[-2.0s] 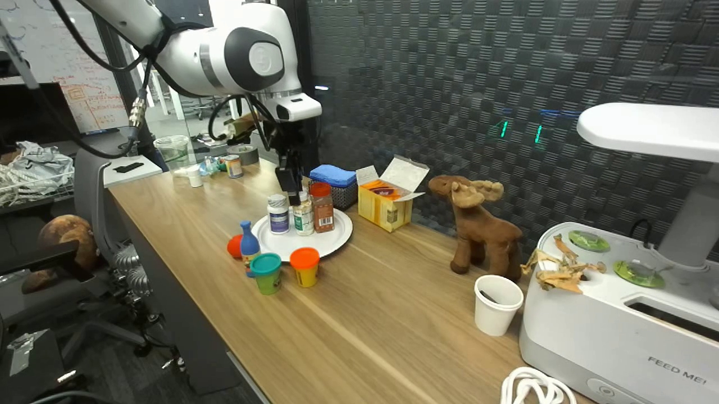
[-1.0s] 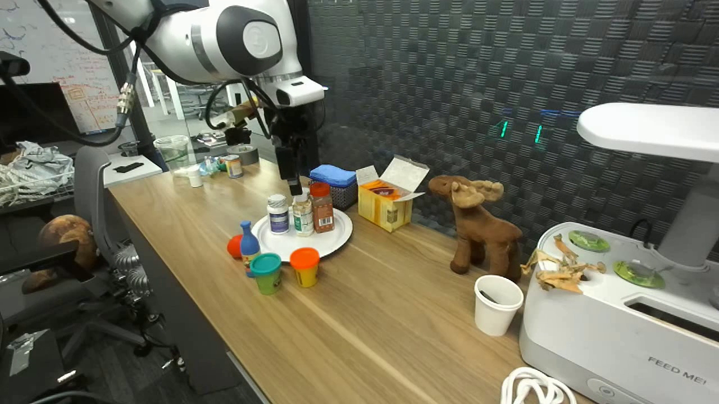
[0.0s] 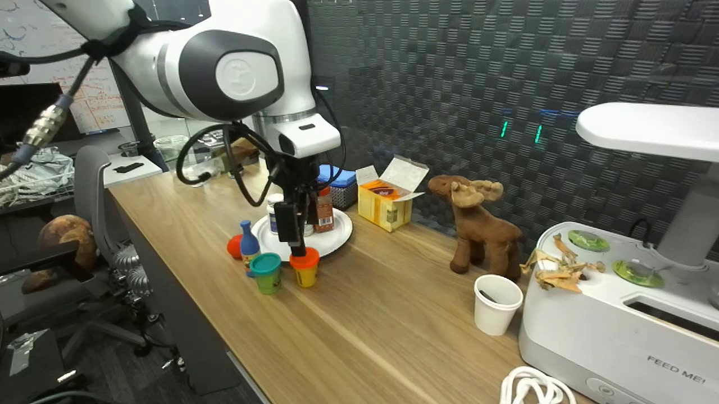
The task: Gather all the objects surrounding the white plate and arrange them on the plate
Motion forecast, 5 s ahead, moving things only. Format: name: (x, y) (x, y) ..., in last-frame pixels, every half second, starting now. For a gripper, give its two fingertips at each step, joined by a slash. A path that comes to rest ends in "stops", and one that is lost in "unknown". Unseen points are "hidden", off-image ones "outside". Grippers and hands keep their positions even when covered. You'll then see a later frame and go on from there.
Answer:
yellow tub with orange lid: (304, 267) (304, 267) (304, 267) (305, 266) (314, 248) (324, 230) (328, 220) stops
gripper: (300, 254)/(312, 225) (293, 264)/(309, 233) (291, 278)/(308, 247) (297, 275)/(307, 257) (313, 246)/(325, 231) (322, 217)/(336, 205) (317, 226)/(332, 215) (318, 224)/(334, 214) (314, 224)/(335, 211) (312, 221)/(339, 204) (330, 203)/(358, 184)

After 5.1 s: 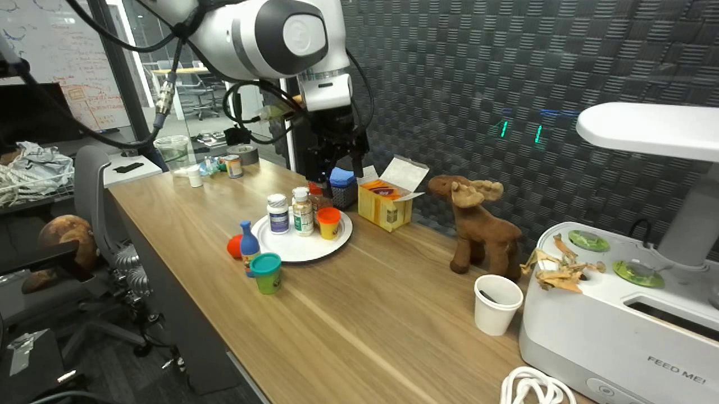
green tub with teal lid: (266, 274) (266, 274) (266, 274) (266, 274) (266, 274) (269, 274) (286, 256) (308, 199) (306, 195) (298, 216) (293, 217)
gripper: (330, 197)/(358, 178) (282, 210)/(317, 189) (230, 256)/(277, 234) (231, 279)/(280, 255) (244, 273)/(290, 247) (241, 277)/(281, 254) (276, 271)/(301, 253) (297, 195)/(319, 178) (298, 203)/(316, 188) (288, 220)/(304, 207) (284, 219)/(300, 207)

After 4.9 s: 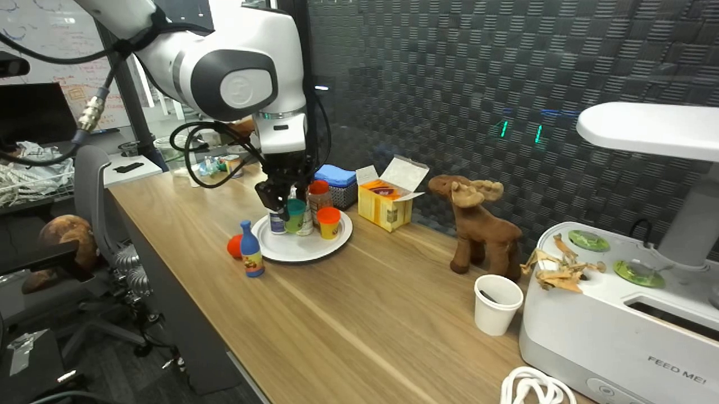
green tub with teal lid: (293, 217) (293, 219) (297, 225) (301, 232) (304, 239) stops
gripper: (285, 219)/(301, 206) (285, 222)/(300, 209) (297, 226)/(313, 213) (298, 235)/(315, 221) (296, 243)/(312, 230) (298, 242)/(314, 228) (295, 237)/(322, 212) (282, 227)/(310, 201) (256, 211)/(283, 185) (238, 195)/(264, 169) (201, 221)/(224, 199)

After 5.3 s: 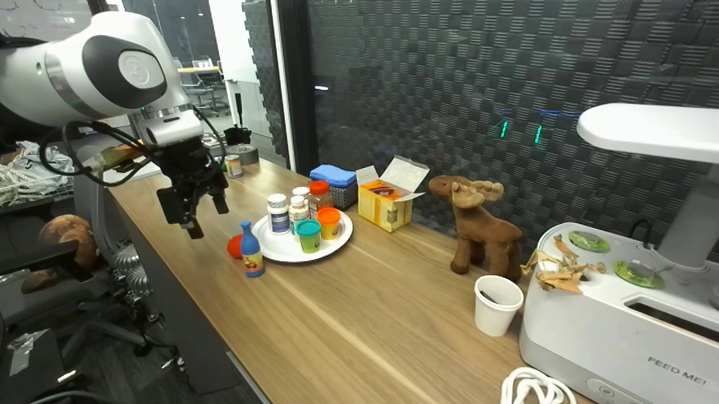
red toy tomato: (239, 247) (239, 247) (239, 247) (239, 244) (238, 240) (246, 233) (258, 226) (269, 225) (277, 231) stops
gripper: (200, 235)/(223, 212) (215, 247)/(237, 221) (222, 253)/(242, 230) (228, 250)/(239, 237) (228, 249)/(239, 236) (228, 230)/(238, 217) (241, 225)/(251, 212) (259, 228)/(270, 212) (256, 225)/(275, 199) (275, 210)/(294, 183) (260, 182)/(288, 158)

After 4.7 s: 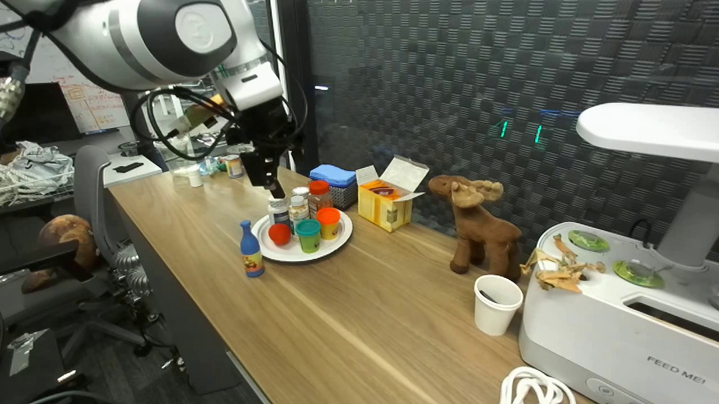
blue toy bottle: (252, 250) (252, 250) (252, 250) (252, 250) (252, 250) (251, 242) (252, 218) (270, 222) (283, 224) (285, 228) (286, 230)
gripper: (281, 197)/(301, 169) (242, 178)/(273, 157) (234, 200)/(263, 177) (233, 235)/(261, 211) (239, 236)/(257, 220) (242, 227)/(249, 222) (241, 195)/(248, 191) (260, 202)/(266, 197) (276, 207)/(281, 202) (277, 214)/(282, 209) (277, 216)/(283, 209)

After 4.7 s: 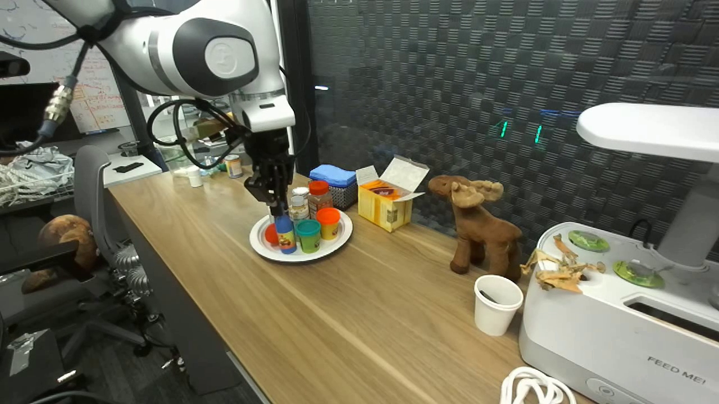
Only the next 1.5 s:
gripper: (278, 215)/(282, 210) (275, 217)/(287, 205) (266, 195)/(287, 174) (233, 144)/(247, 130)

